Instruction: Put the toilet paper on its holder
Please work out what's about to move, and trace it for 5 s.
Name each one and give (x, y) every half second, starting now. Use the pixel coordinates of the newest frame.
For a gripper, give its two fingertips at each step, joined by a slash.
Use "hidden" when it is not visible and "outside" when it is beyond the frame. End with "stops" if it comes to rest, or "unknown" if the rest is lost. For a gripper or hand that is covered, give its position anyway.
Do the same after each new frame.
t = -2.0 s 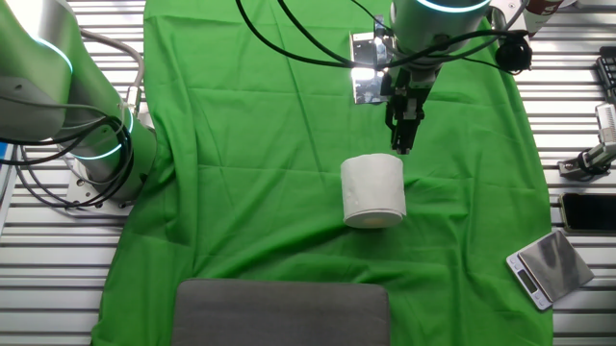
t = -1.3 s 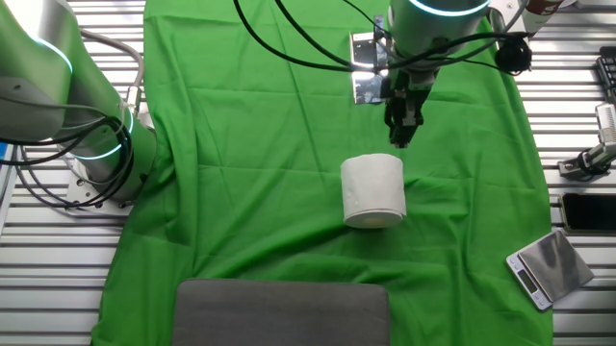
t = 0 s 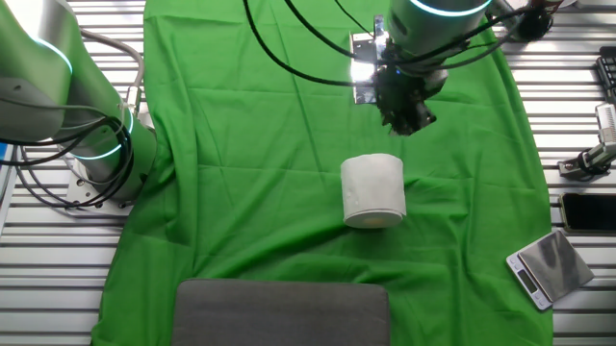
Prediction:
gripper: (390, 126)/(391, 128) (383, 124)/(397, 132) (377, 130)/(399, 135) (370, 151)/(394, 153) (364, 150)/(398, 152) (359, 147)/(404, 154) (359, 152)/(405, 155) (355, 167)/(402, 168) (349, 178)/(405, 178) (354, 187)/(409, 186) (352, 189)/(406, 187)

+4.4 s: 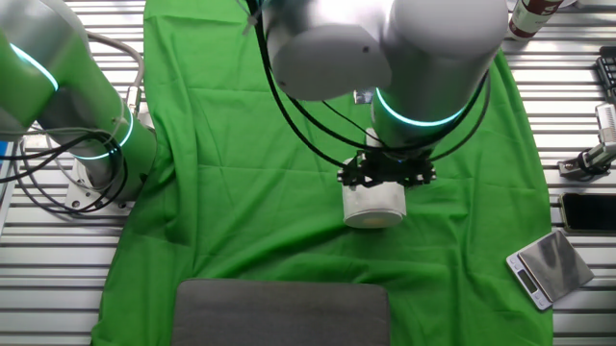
white toilet paper roll: (372, 190) (372, 190) (372, 190) (372, 191) (373, 192) (377, 193) (380, 187) (383, 178) (383, 174) (384, 173) (381, 164)
gripper: (355, 186)/(410, 185) (352, 188)/(406, 188) (350, 189)/(404, 188) (348, 189)/(401, 189) (353, 190)/(396, 190) (358, 189)/(400, 190) (361, 176)/(406, 180) (363, 162)/(410, 165) (363, 163)/(410, 163) (363, 165)/(409, 161) (364, 153)/(409, 152)

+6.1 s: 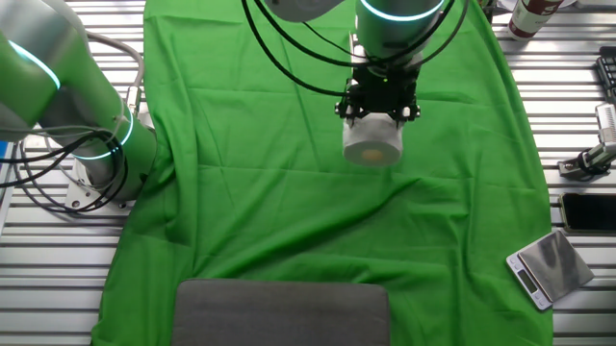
white toilet paper roll: (372, 137) (373, 137) (373, 137) (380, 129) (388, 118) (386, 109) (385, 106) (385, 106) (385, 106) (385, 105) (386, 100)
gripper: (354, 123)/(395, 125) (354, 124)/(396, 124) (355, 125)/(395, 122) (356, 116)/(397, 115) (371, 103)/(410, 103) (369, 94)/(408, 96) (368, 91)/(406, 93) (368, 91)/(406, 93) (368, 93)/(405, 90) (368, 93)/(405, 91) (369, 88)/(406, 87)

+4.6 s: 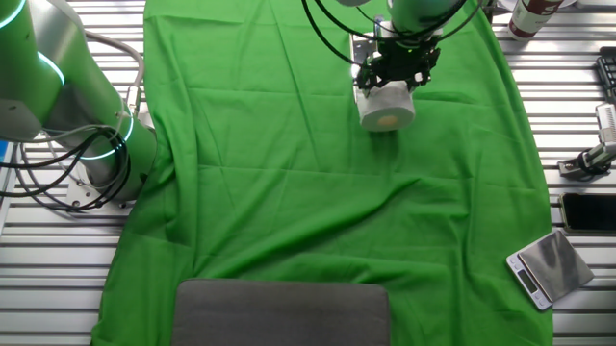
white toilet paper roll: (385, 105) (386, 99) (385, 95) (385, 89) (383, 82) (382, 74) (381, 66) (378, 60) stops
gripper: (368, 93)/(405, 91) (369, 86)/(406, 86) (369, 83)/(406, 83) (369, 79)/(406, 79) (367, 66)/(404, 68) (365, 58)/(402, 59) (364, 52)/(401, 54) (362, 45)/(398, 48) stops

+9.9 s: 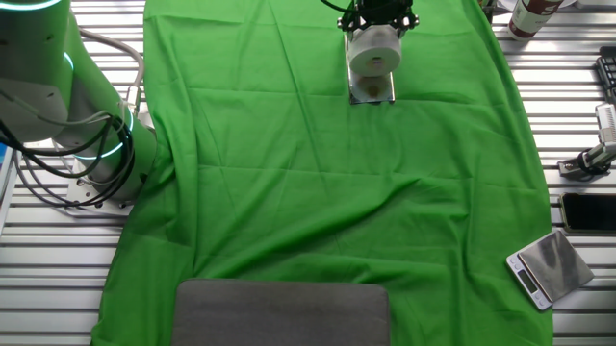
gripper: (351, 38)/(396, 37) (351, 38)/(397, 37) (351, 37)/(397, 36) (352, 36)/(398, 35) (349, 33)/(396, 32) (349, 45)/(396, 42) (347, 64)/(395, 58) (348, 89)/(398, 81) (354, 88)/(392, 86) (365, 88)/(379, 89) (376, 103)/(384, 104)

